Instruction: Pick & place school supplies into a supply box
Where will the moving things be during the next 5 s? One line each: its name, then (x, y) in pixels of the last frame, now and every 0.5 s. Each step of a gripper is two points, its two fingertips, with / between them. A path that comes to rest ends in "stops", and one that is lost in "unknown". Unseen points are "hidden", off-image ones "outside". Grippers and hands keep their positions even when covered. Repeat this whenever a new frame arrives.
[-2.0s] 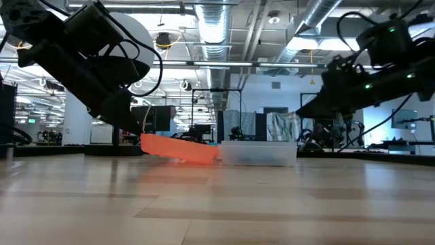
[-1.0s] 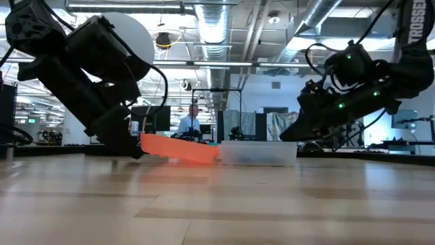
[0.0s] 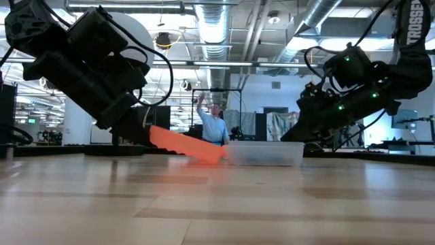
clear supply box with orange hinged lid: (226, 148) (233, 140) (240, 131) (246, 121) (244, 125) (242, 128) (245, 131) (257, 140) (255, 141) (255, 145) (255, 146)
robot's left gripper: (152, 144)/(154, 145) (166, 127)/(168, 127) (184, 104)/(186, 103) (201, 89)/(203, 88) (199, 93)/(201, 92) (200, 91)/(202, 90) (206, 85)/(209, 84) (241, 116)/(245, 116) (243, 118)/(247, 118) (242, 122)/(246, 122) (240, 127)/(244, 127)
robot's right gripper: (280, 139)/(282, 140) (281, 141)/(283, 143) (282, 142)/(284, 144) (283, 145)/(285, 146) (279, 140)/(281, 141) (274, 138)/(276, 139) (274, 138)/(275, 139) (273, 138)/(275, 139) (273, 139)/(274, 140) (276, 132)/(278, 133) (277, 113)/(278, 115)

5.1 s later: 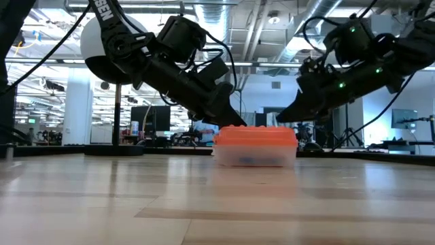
clear supply box with orange hinged lid: (255, 146) (254, 146) (252, 146) (249, 146) (247, 146) (249, 146) (249, 146) (248, 146) stops
robot's left gripper: (241, 127)/(244, 127) (240, 128)/(243, 128) (240, 129)/(243, 129) (240, 129)/(244, 129) (243, 128)/(246, 128) (241, 131)/(245, 132) (239, 134)/(243, 134) (238, 135)/(242, 136) stops
robot's right gripper: (276, 117)/(278, 118) (264, 126)/(266, 127) (266, 132)/(268, 133) (267, 135)/(269, 136) (268, 136)/(269, 138) (269, 136)/(270, 138) (270, 135)/(271, 138) (271, 136)/(271, 138) (272, 137)/(272, 138) stops

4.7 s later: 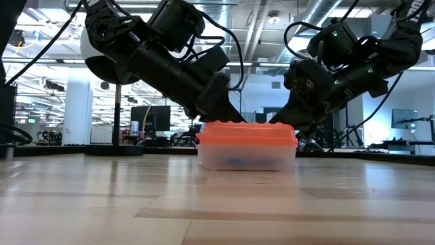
clear supply box with orange hinged lid: (247, 146) (244, 146) (242, 146) (242, 146) (242, 146) (241, 146) (245, 143) (268, 146) stops
robot's left gripper: (237, 135)/(241, 136) (235, 135)/(239, 136) (234, 135)/(238, 136) (235, 135)/(238, 136) (236, 133)/(240, 134) (237, 125)/(241, 126) (234, 116)/(238, 117) (222, 48)/(225, 48) (174, 24)/(174, 24) (127, 32)/(127, 32) (108, 50)/(106, 49)
robot's right gripper: (274, 137)/(274, 137) (275, 137)/(275, 137) (275, 137)/(275, 137) (275, 137)/(275, 137) (275, 137)/(275, 137) (275, 137)/(275, 137) (275, 136)/(275, 137) (284, 112)/(284, 112) (289, 51)/(288, 51) (301, 57)/(301, 58) (316, 70)/(315, 70)

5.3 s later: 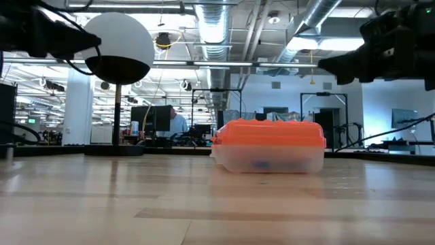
robot's left gripper: (102, 43)/(98, 41) (80, 28)/(74, 25) (84, 2)/outside (106, 35)/(100, 33) (111, 54)/(106, 53) stops
robot's right gripper: (318, 65)/(318, 65) (339, 55)/(339, 55) (349, 48)/(349, 48) (344, 58)/(344, 58) (343, 63)/(343, 63) (347, 72)/(338, 78) stops

